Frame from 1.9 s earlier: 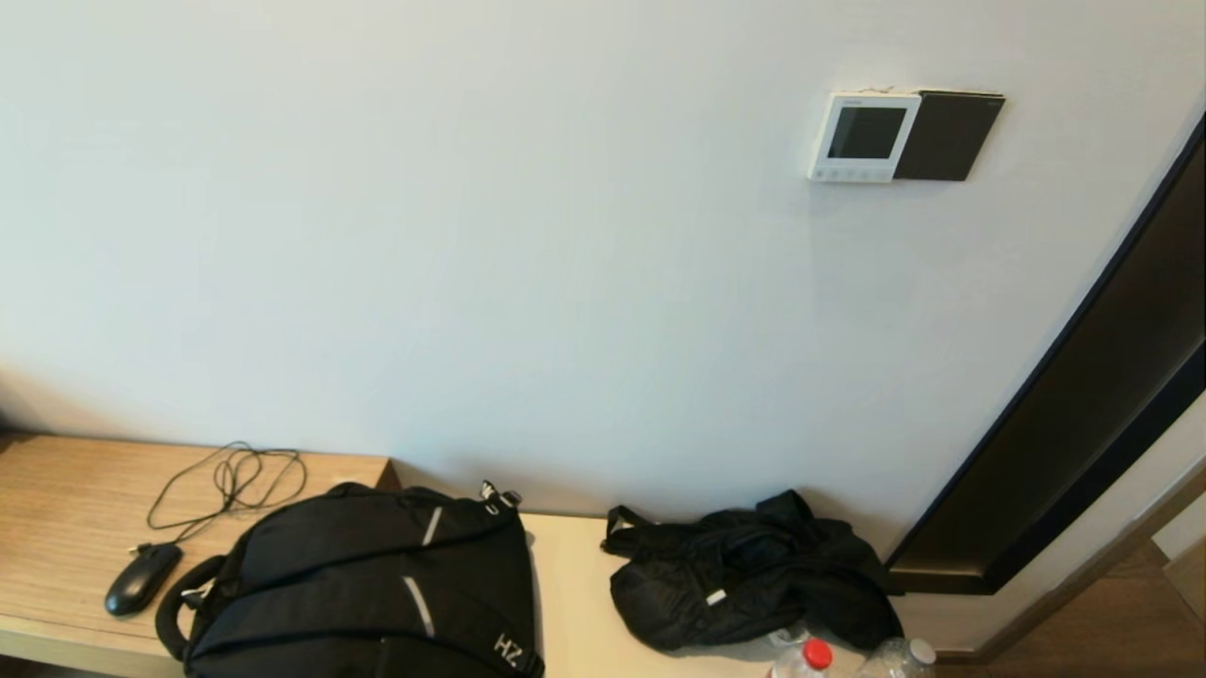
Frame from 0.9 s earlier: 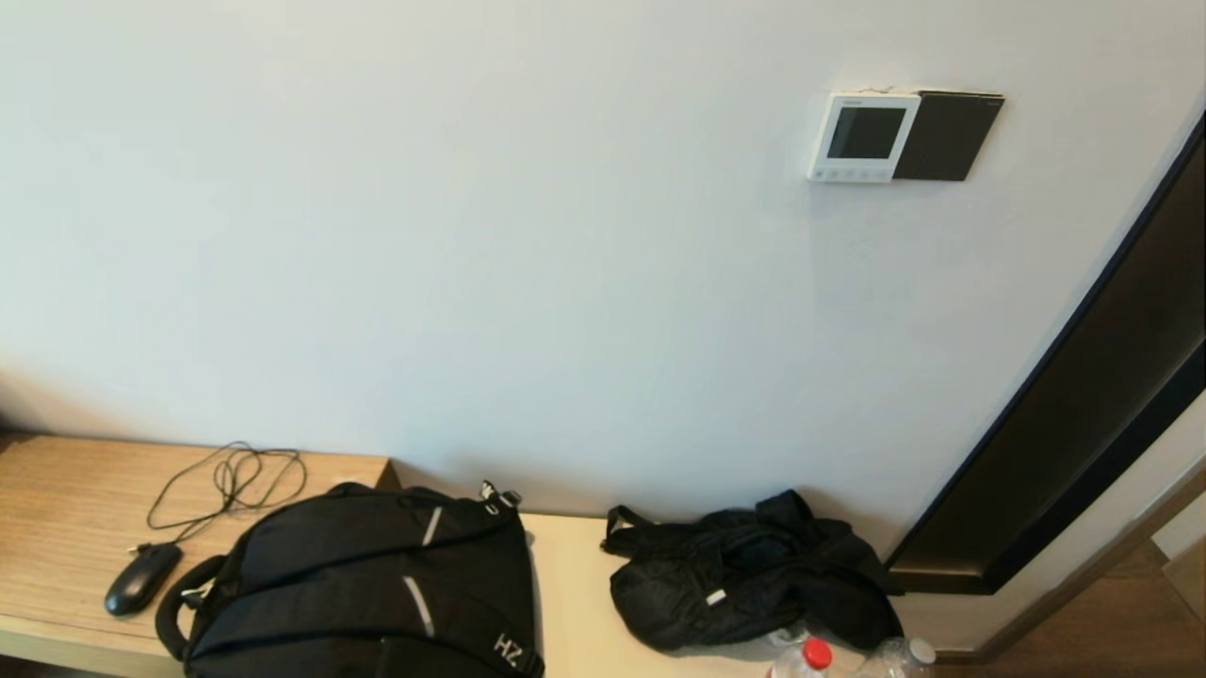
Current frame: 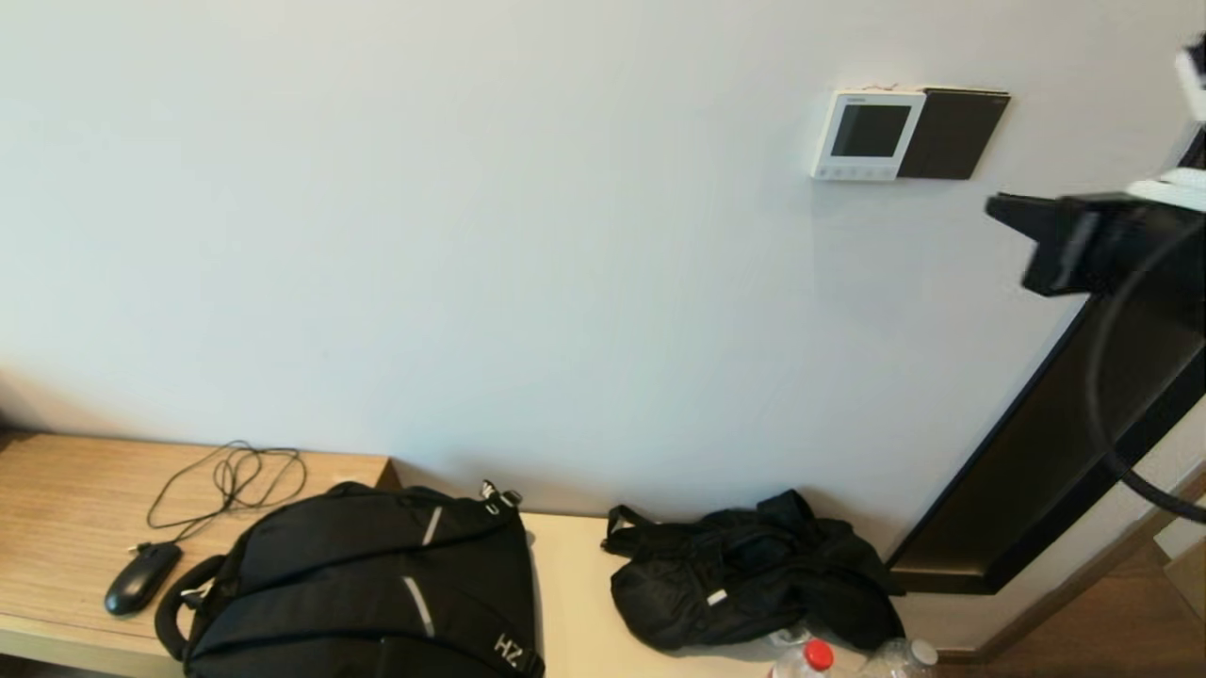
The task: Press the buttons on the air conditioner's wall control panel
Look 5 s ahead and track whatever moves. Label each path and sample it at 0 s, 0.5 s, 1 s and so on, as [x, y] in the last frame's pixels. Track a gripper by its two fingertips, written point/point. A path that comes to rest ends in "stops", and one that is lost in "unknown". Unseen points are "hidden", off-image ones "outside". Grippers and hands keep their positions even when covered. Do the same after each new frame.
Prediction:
robot's right gripper: [993, 193]/[997, 193] [861, 130]/[864, 130] [894, 135]/[897, 135] [913, 151]/[916, 151] [907, 165]/[910, 165] [891, 164]/[895, 164] [884, 168]/[888, 168] [912, 138]/[915, 138] [967, 142]/[971, 142] [1093, 136]/[1099, 136] [954, 125]/[959, 125]

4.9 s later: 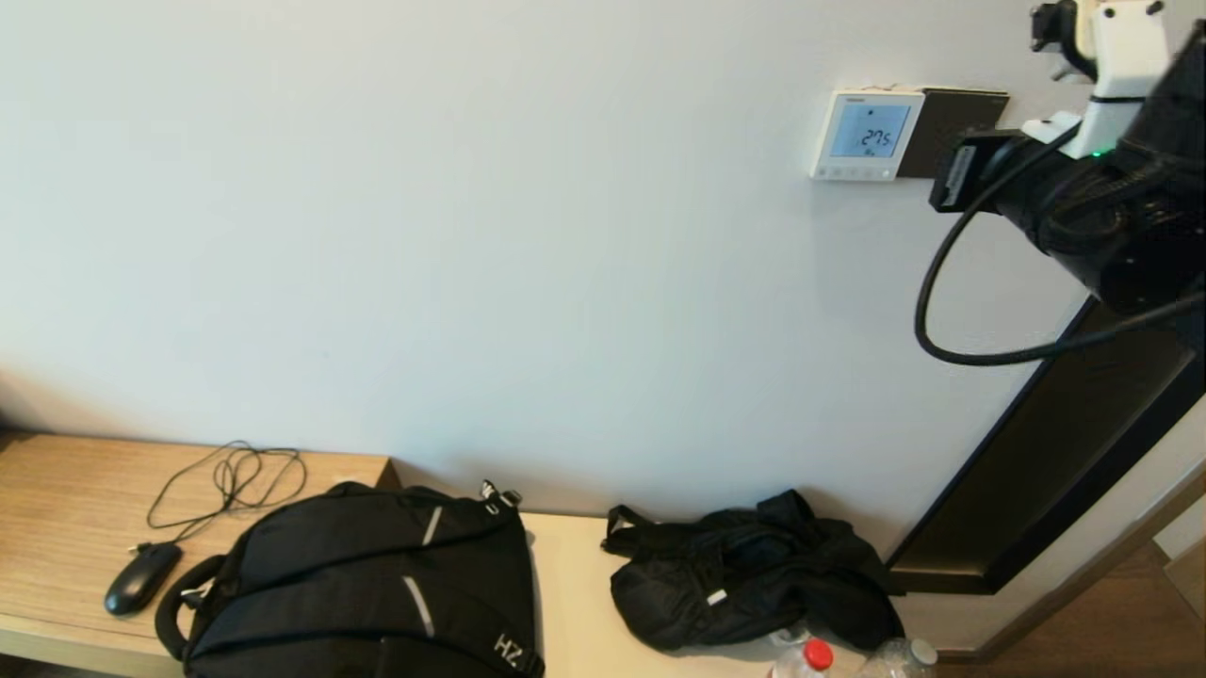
robot's right gripper: [970, 127]/[975, 127] [882, 142]/[886, 142] [848, 164]/[852, 164] [845, 168]/[848, 168] stops

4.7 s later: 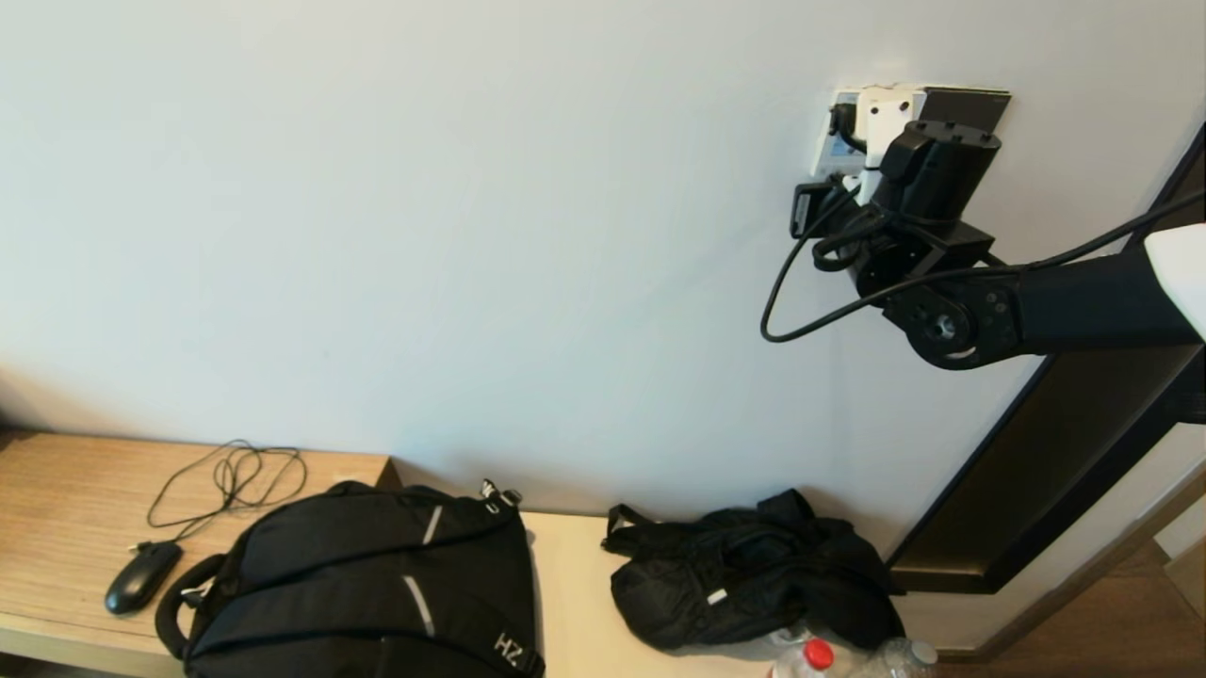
robot's right gripper: [835, 170]/[838, 170] [844, 166]/[848, 166] [847, 168]/[850, 168] [845, 171]/[848, 171] [850, 170]/[853, 170] stops

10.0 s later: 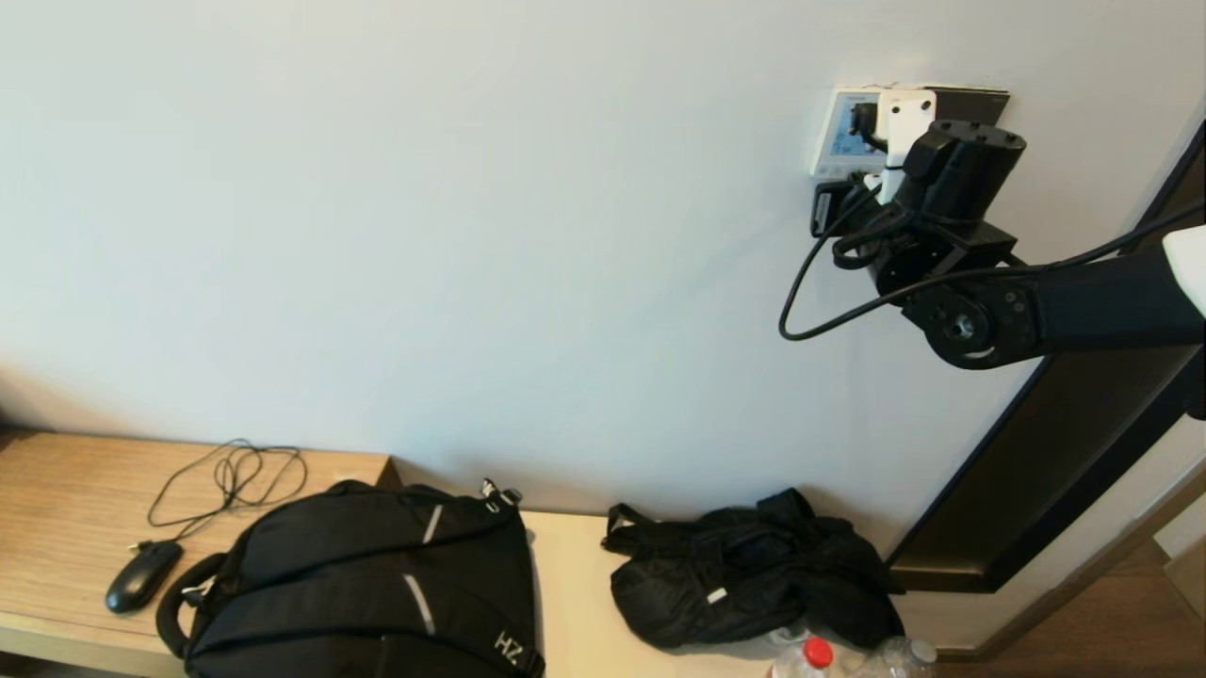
robot's right gripper: [856, 168]/[859, 168] [861, 171]/[864, 170] [969, 208]/[973, 207] [1153, 429]/[1159, 429] outside outside outside stops

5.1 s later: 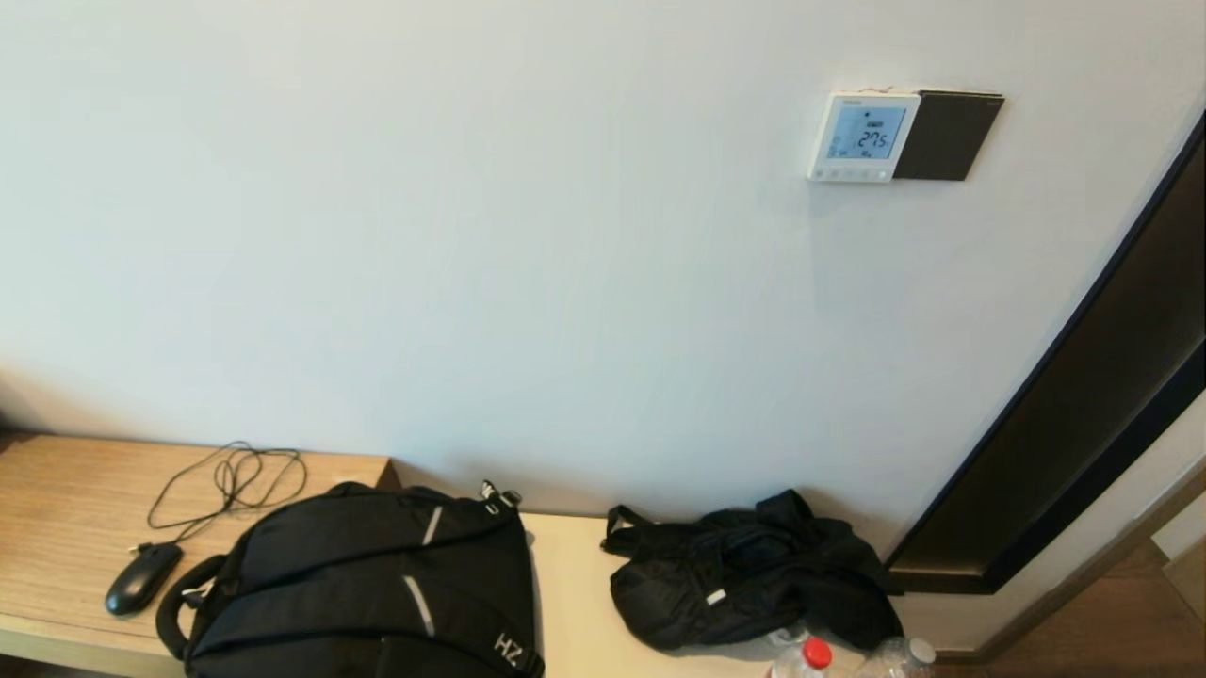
robot's right gripper: outside outside outside outside outside [1076, 29]/[1080, 30] [969, 85]/[973, 86] [927, 135]/[931, 135] [907, 155]/[910, 155] [896, 166]/[900, 165] [889, 170]/[892, 169]

